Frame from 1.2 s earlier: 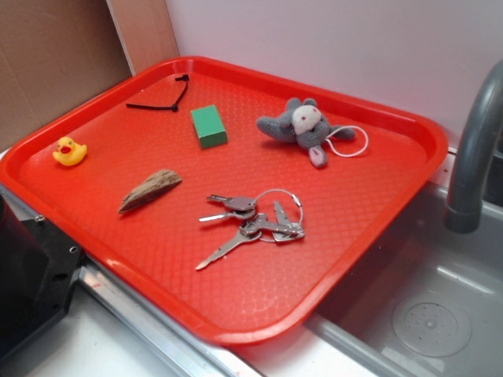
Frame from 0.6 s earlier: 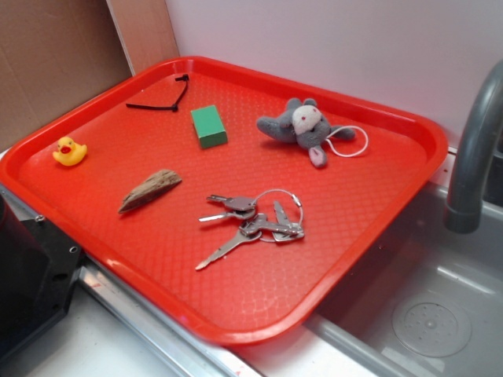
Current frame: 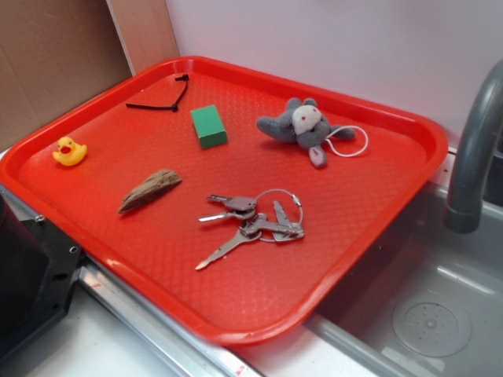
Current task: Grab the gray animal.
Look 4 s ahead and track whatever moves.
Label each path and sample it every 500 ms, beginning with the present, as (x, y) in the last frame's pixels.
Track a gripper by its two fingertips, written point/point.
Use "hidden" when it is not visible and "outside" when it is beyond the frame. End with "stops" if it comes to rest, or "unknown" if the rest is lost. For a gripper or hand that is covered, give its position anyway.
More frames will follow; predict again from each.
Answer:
gray plush animal: (303, 128) (303, 128) (303, 128) (303, 128) (302, 127) (301, 124) (300, 121) (293, 117) (274, 85)
robot's right gripper: outside outside/(258, 17) outside/(238, 19) outside/(232, 22) outside/(271, 28) (321, 74)/(286, 103) (309, 109)/(279, 135) (294, 119)/(271, 137) (275, 80)/(262, 98)

